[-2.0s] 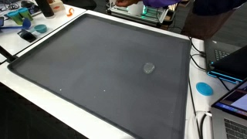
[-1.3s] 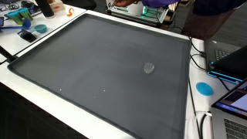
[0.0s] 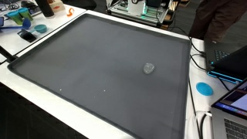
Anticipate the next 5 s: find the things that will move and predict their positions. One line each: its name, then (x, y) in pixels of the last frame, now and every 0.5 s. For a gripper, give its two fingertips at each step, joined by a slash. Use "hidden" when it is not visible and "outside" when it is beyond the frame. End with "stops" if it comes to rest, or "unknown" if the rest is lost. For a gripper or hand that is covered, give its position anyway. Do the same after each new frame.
white scraper with markers: hidden hidden (117, 5) (133, 16) (141, 31) (147, 40) (153, 41) (166, 43) (172, 49) (172, 57) (168, 61)
gripper: outside outside (119, 4)/(119, 4) (131, 16)/(132, 16) (140, 31)/(141, 31) (145, 40)/(146, 40) (150, 40)/(151, 40) (164, 45)/(164, 45) (169, 51)/(170, 51) (168, 59)/(168, 59) (164, 62)/(165, 62)

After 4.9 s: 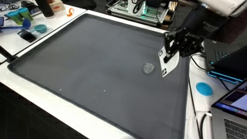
white scraper with markers: (169, 60) (166, 65) (164, 68) (161, 65) (158, 60) (156, 56) (153, 52) (153, 49) (155, 45) (156, 42) (158, 41)
gripper: (165, 62)/(166, 62) (163, 66)/(164, 66) (161, 67)/(162, 68) (159, 65)/(160, 65) (157, 60)/(158, 60) (154, 57)/(155, 57) (152, 54)/(153, 54) (153, 52)/(154, 51) (155, 47)/(156, 47) (156, 45)/(157, 45) (159, 44)/(159, 44)

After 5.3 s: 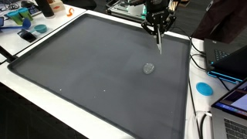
white scraper with markers: (159, 41) (159, 39) (164, 35) (168, 38) (172, 42) (172, 43) (166, 52) (159, 62) (156, 66) (155, 68) (154, 69)
gripper: (159, 43)/(159, 43) (157, 41)/(158, 41) (163, 36)/(164, 36) (166, 39)/(167, 39) (169, 43)/(170, 43) (169, 44)/(170, 44) (161, 52)/(162, 52) (157, 62)/(158, 62) (154, 66)/(155, 65) (153, 67)/(154, 67) (152, 68)/(152, 68)

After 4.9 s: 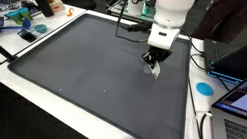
clear slime: (149, 69) (149, 69) (148, 68) (148, 68) (148, 68) (147, 67) (147, 66) (146, 66) (145, 66) (144, 66) (143, 66)
white scraper with markers: (154, 69) (154, 68) (152, 67) (150, 64) (148, 62) (147, 61) (145, 59) (143, 59) (141, 58) (139, 57) (137, 55)
gripper: (152, 68)/(152, 68) (151, 68)/(152, 68) (149, 66)/(150, 66) (147, 64)/(148, 64) (146, 62)/(146, 62) (144, 60)/(144, 60) (142, 58)/(143, 58) (141, 57)/(141, 57) (140, 57)/(140, 57) (138, 56)/(139, 56) (136, 54)/(137, 54)

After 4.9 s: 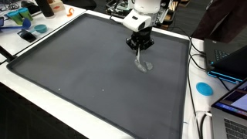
white scraper with markers: (138, 56) (135, 53) (135, 47) (138, 44) (142, 43) (154, 40) (165, 44) (170, 50) (171, 55) (173, 59) (171, 62)
gripper: (137, 55)/(137, 55) (133, 52)/(134, 52) (134, 46)/(134, 46) (136, 43)/(137, 43) (136, 43)/(137, 43) (152, 40)/(152, 40) (163, 44)/(164, 44) (168, 53)/(169, 53) (170, 57)/(171, 58) (170, 61)/(170, 61) (167, 63)/(168, 64)

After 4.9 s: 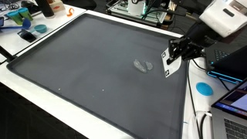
white scraper with markers: (171, 62) (171, 63) (168, 64) (157, 68) (148, 68) (142, 64) (139, 58) (135, 50) (134, 44) (133, 39) (134, 36)
gripper: (167, 63)/(168, 63) (167, 64)/(168, 64) (165, 64)/(166, 64) (155, 67)/(156, 68) (146, 67)/(147, 68) (142, 64)/(143, 64) (140, 57)/(141, 57) (136, 50)/(137, 50) (133, 44)/(134, 44) (134, 40)/(135, 40) (135, 37)/(135, 37)

